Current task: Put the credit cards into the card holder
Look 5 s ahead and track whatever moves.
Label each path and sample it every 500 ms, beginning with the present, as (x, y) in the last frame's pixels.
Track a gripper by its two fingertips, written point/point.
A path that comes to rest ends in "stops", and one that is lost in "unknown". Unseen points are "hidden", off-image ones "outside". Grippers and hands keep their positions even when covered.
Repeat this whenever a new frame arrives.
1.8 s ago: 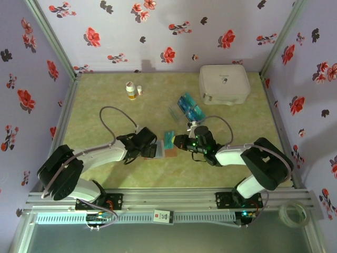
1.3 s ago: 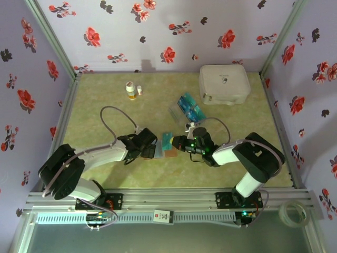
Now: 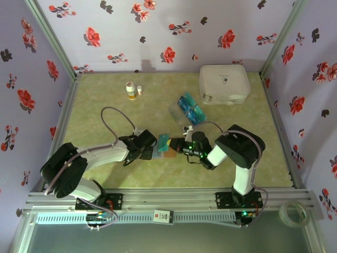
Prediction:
robot's right gripper: (168, 143)/(168, 143) (167, 144)/(167, 144) (168, 145)/(168, 145) (167, 145)/(167, 145) (166, 147)/(166, 147) (167, 147)/(167, 147) (167, 147)/(167, 147) (171, 146)/(171, 146) (171, 135)/(171, 135) (170, 145)/(170, 145) (167, 144)/(167, 144)

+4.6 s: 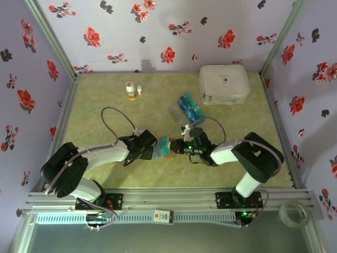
teal credit card: (165, 145) (162, 145) (162, 145) (162, 146) (162, 147) (162, 148) (160, 148) (158, 148) (157, 148) (161, 148) (162, 148)
robot's left gripper: (128, 148)/(147, 151) (128, 148)/(147, 151) (128, 148)/(147, 151) (128, 148)/(147, 151) (129, 148)/(147, 151) (129, 147)/(147, 150) (129, 147)/(147, 150) (128, 147)/(146, 150) (127, 145)/(145, 146) (121, 145)/(140, 145) (121, 147)/(140, 147)
robot's right gripper: (169, 145)/(169, 145) (167, 144)/(167, 144) (166, 144)/(166, 144) (166, 145)/(166, 145) (166, 147)/(166, 147) (167, 148)/(167, 148) (166, 149)/(166, 149) (164, 148)/(165, 148) (160, 146)/(164, 147) (162, 144)/(169, 145) (170, 142)/(171, 142)

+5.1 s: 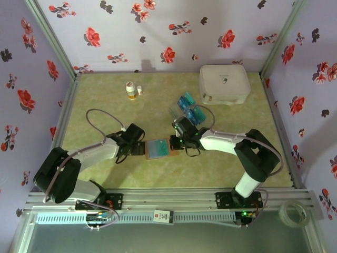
teal credit card: (162, 148) (162, 148) (160, 149) (157, 149) (153, 150) stops
robot's left gripper: (121, 148)/(140, 148) (122, 149)/(140, 149) (122, 148)/(141, 149) (122, 148)/(141, 149) (122, 147)/(141, 149) (122, 147)/(141, 148) (120, 151)/(138, 151) (120, 152)/(138, 152) (120, 152)/(139, 152) (123, 144)/(142, 143) (130, 144)/(148, 143)
robot's right gripper: (172, 144)/(172, 144) (170, 144)/(170, 144) (168, 145)/(168, 145) (163, 147)/(163, 147) (158, 147)/(158, 147) (160, 147)/(160, 147) (160, 147)/(160, 147) (158, 149)/(158, 149) (156, 150)/(157, 150) (165, 135)/(173, 135) (176, 143)/(185, 143)

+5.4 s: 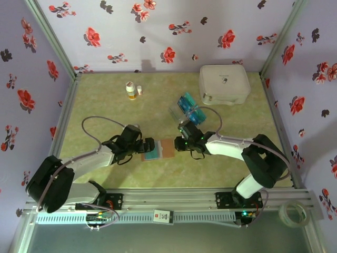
teal credit card: (151, 151) (149, 151) (149, 151) (153, 149) (165, 149) (165, 149) (164, 149) (164, 149) hidden hidden hidden
robot's left gripper: (134, 145)/(151, 143) (138, 147)/(154, 144) (140, 146)/(156, 144) (149, 142)/(164, 139) (161, 142)/(175, 140) (162, 144)/(178, 142) (158, 141)/(174, 139) (150, 137)/(166, 134) (127, 130)/(142, 123) (127, 134)/(142, 128) (134, 138)/(152, 135)
robot's right gripper: (177, 144)/(180, 143) (178, 144)/(178, 144) (177, 145)/(177, 145) (176, 146)/(177, 146) (178, 140)/(183, 140) (185, 145)/(190, 146) (177, 144)/(179, 145) (169, 141)/(169, 141) (150, 148)/(150, 148) (159, 155)/(160, 155) (162, 156)/(162, 156)

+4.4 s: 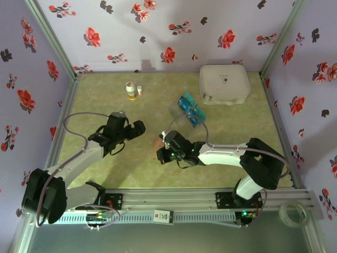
robot's left gripper: (126, 134)/(142, 127) (133, 137)/(150, 133) (140, 141)/(158, 140) stops
robot's right gripper: (158, 154)/(158, 154) (162, 156)/(162, 156) (162, 156)/(162, 156) (162, 155)/(163, 155) (169, 141)/(176, 140) (173, 143)/(179, 143) (174, 143)/(177, 143) (176, 146)/(176, 145) (173, 145)/(173, 145) (166, 145)/(167, 145) (164, 145)/(164, 145)

